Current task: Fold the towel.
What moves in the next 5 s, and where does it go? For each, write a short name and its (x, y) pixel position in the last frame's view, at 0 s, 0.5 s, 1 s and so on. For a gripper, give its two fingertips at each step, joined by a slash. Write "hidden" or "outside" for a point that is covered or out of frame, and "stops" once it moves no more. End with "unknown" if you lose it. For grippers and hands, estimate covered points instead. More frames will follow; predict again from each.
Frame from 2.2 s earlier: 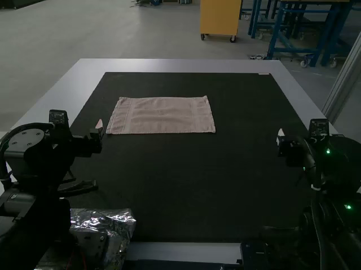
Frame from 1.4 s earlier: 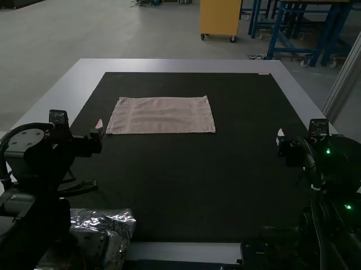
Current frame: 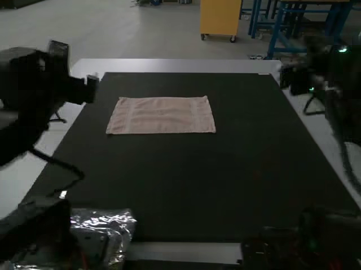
robot's left gripper: (56, 66)/(92, 74) (83, 97)/(111, 96) (93, 106)/(117, 104) (93, 104)/(115, 101) (94, 107)/(116, 106) (97, 109)/(117, 107) (99, 107)/(119, 106) (99, 107)/(119, 106) (101, 108)/(118, 107) (101, 105)/(118, 104) (109, 104)/(113, 104)
robot's right gripper: (283, 65)/(317, 55) (249, 121)/(272, 121) (232, 111)/(253, 111) (214, 108)/(233, 106) (206, 105)/(224, 102) (204, 107)/(220, 104) (202, 106)/(218, 103) (200, 107)/(216, 103) (201, 110)/(215, 106) (198, 108)/(213, 103) (202, 106)/(202, 106)

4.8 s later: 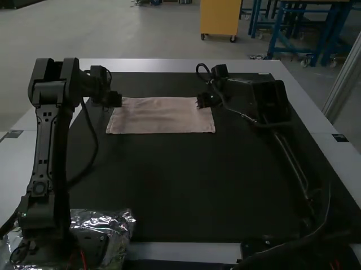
robot's left gripper: (101, 104)/(118, 103) (114, 107)/(114, 107) (115, 99)/(115, 99) (108, 95)/(121, 95) (107, 107)/(125, 107) (118, 107)/(118, 107) (117, 101)/(117, 101) (117, 103)/(117, 103) (115, 98)/(115, 98) (113, 103)/(113, 103) (112, 115)/(112, 115)
robot's right gripper: (197, 106)/(210, 103) (201, 106)/(201, 106) (202, 107)/(202, 107) (203, 107)/(203, 107) (202, 107)/(202, 107) (202, 107)/(202, 107) (202, 104)/(202, 104) (205, 102)/(205, 102) (207, 96)/(207, 96) (210, 105)/(210, 105) (212, 117)/(212, 117)

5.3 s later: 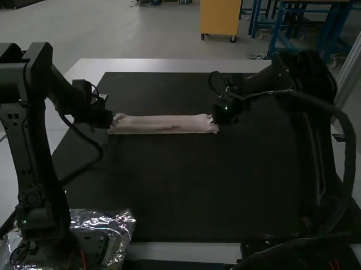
pink towel: (164, 124) (165, 124) (165, 124) (167, 125) (169, 125) (172, 125) (175, 124) (167, 121) (161, 120) (157, 121) (156, 124)
robot's left gripper: (108, 124)/(113, 124) (93, 118)/(114, 120) (93, 117)/(114, 117) (93, 114)/(114, 114) (92, 111)/(113, 111) (95, 102)/(116, 103) (98, 102)/(118, 104) (97, 102)/(118, 103) (91, 106)/(112, 107) stops
robot's right gripper: (210, 125)/(213, 125) (204, 117)/(221, 116) (205, 115)/(222, 113) (205, 121)/(221, 120) (212, 124)/(212, 124) (232, 117)/(232, 117) (204, 115)/(204, 115) (175, 109)/(175, 109) (158, 106)/(158, 106) (144, 113)/(149, 113) (146, 110)/(146, 110)

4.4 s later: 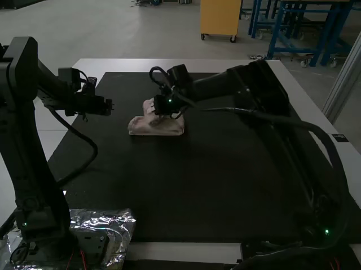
robot's left gripper: (91, 106)/(112, 107) (89, 103)/(111, 105) (91, 103)/(113, 104) (91, 102)/(113, 104) (91, 88)/(114, 91) (90, 54)/(116, 59) (64, 31)/(98, 37) (20, 30)/(65, 33) (9, 42)/(59, 49) (52, 90)/(91, 97) (64, 124)/(96, 123)
robot's right gripper: (149, 111)/(149, 111) (140, 112)/(144, 112) (155, 109)/(155, 109) (156, 124)/(156, 124) (155, 113)/(155, 113) (181, 30)/(199, 34) (242, 3)/(266, 8) (308, 32)/(342, 32) (317, 56)/(359, 54) (293, 98)/(330, 96) (284, 132)/(317, 130)

